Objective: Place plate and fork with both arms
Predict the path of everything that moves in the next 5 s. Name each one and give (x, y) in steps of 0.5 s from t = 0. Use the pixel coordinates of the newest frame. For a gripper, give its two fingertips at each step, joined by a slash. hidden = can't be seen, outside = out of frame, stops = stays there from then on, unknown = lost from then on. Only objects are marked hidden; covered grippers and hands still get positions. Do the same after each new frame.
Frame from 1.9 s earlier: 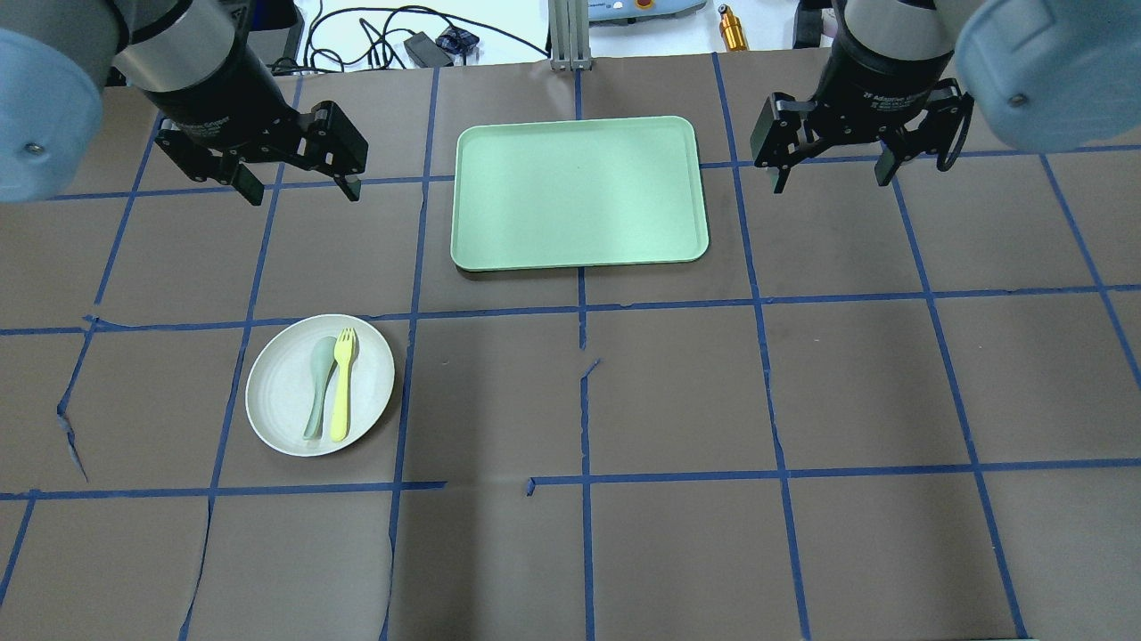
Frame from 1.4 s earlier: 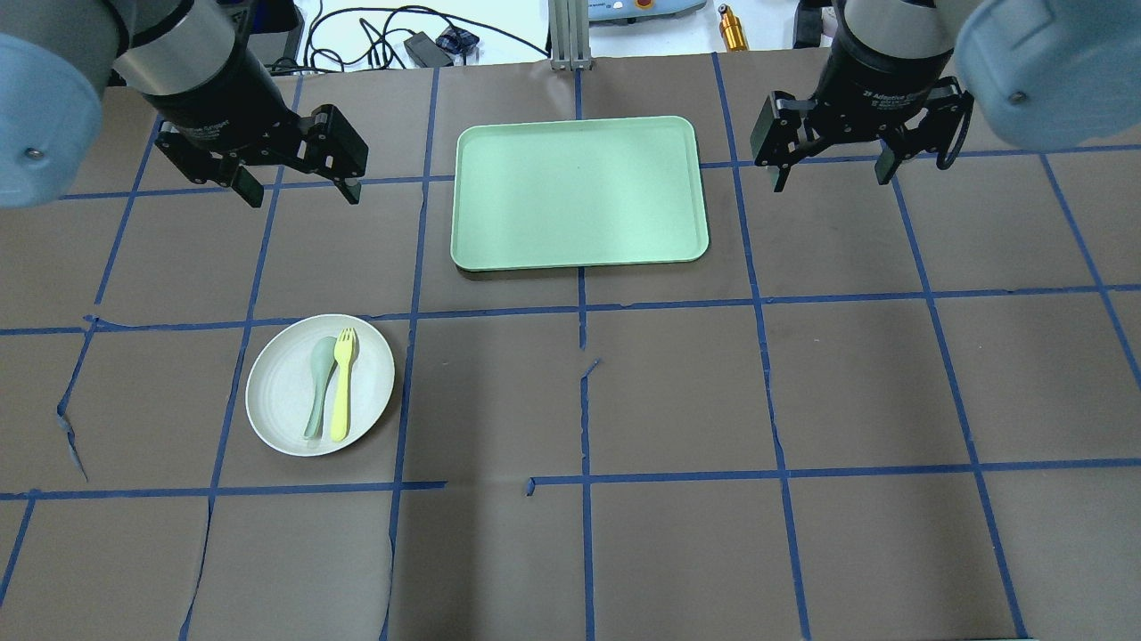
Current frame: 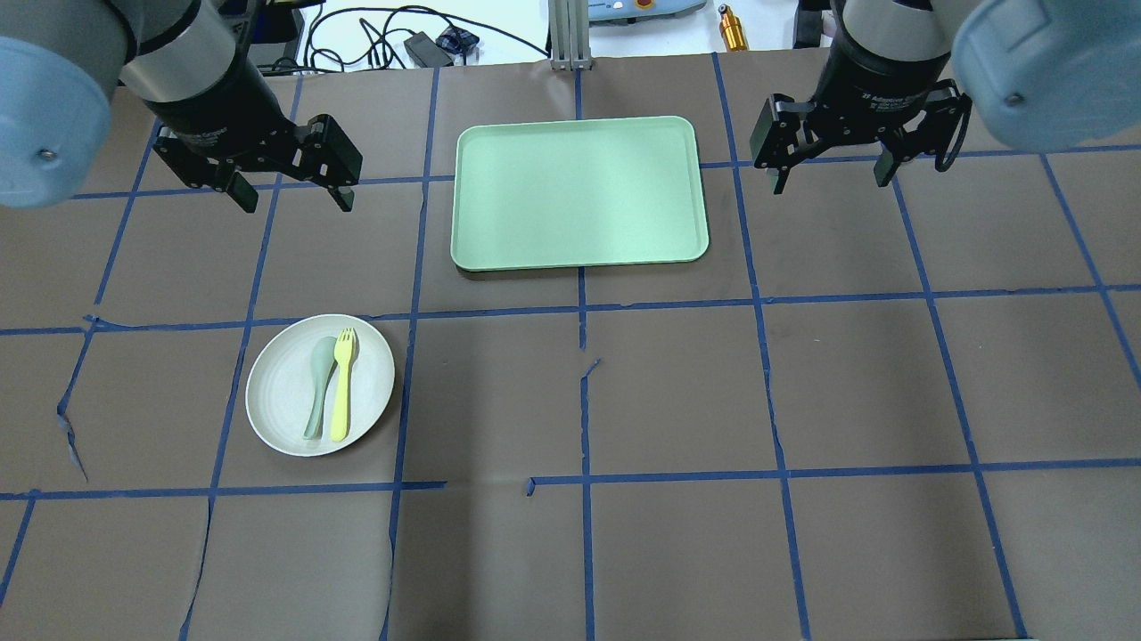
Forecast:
white round plate: (321, 385) (321, 385) (321, 385) (316, 386) (382, 310) (451, 232) (503, 201) (550, 186) (583, 174) stops
yellow fork: (342, 383) (342, 383) (342, 383) (337, 386) (398, 313) (462, 237) (510, 207) (555, 192) (587, 182) stops
pale green spoon: (319, 385) (319, 385) (319, 385) (316, 386) (377, 315) (440, 241) (490, 212) (536, 196) (569, 185) stops
robot's left gripper: (255, 206)/(343, 204) (202, 303)/(270, 304) (215, 387)/(265, 384) (234, 397)/(263, 394) (269, 361)/(272, 361) (358, 250)/(360, 249) (486, 173)/(488, 172) (517, 177)/(520, 176) (472, 162)/(514, 153) (381, 159)/(455, 151) (334, 204)/(420, 198)

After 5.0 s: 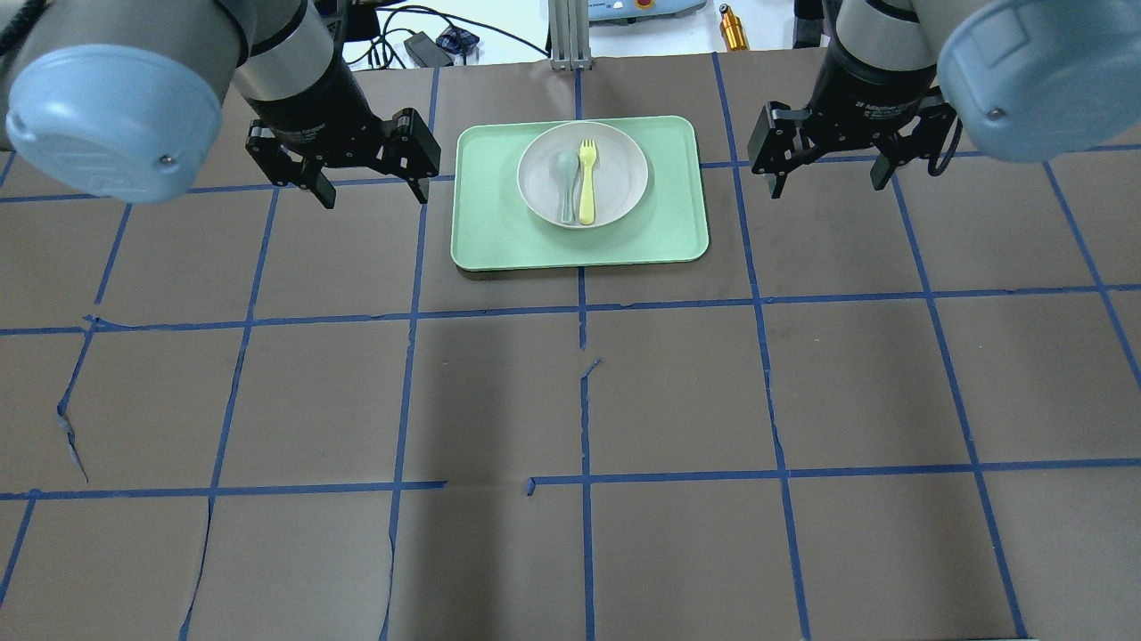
yellow fork: (587, 182) (587, 182) (587, 182) (587, 182) (587, 182) (587, 182) (587, 182) (589, 182) (597, 182) (610, 167) (654, 141)
robot's left gripper: (335, 200)/(421, 194) (329, 217)/(416, 212) (330, 224)/(416, 218) (335, 237)/(420, 231) stops
robot's right gripper: (778, 187)/(872, 180) (721, 129)/(804, 118) (631, 140)/(696, 130) (600, 164)/(651, 161) (590, 183)/(635, 182) (585, 191)/(627, 191) (583, 193)/(623, 194) (586, 196)/(621, 196) (597, 201)/(614, 201) (602, 185)/(616, 185) (664, 156)/(678, 156)

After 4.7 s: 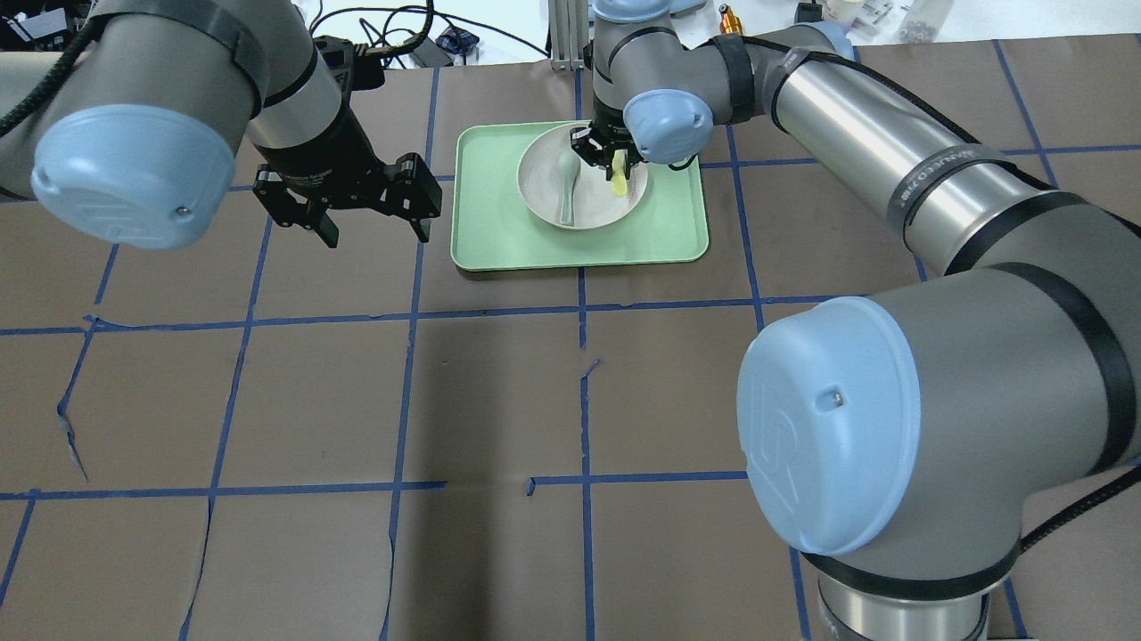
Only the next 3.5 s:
yellow fork: (617, 157) (666, 144) (673, 181) (667, 192) stops
robot's right gripper: (616, 171)/(630, 170) (680, 169)/(695, 169) (673, 199)/(687, 198) (671, 190)/(706, 186) (765, 140)/(842, 127) (840, 186)/(937, 169) (837, 222)/(934, 207) (815, 218)/(910, 208)

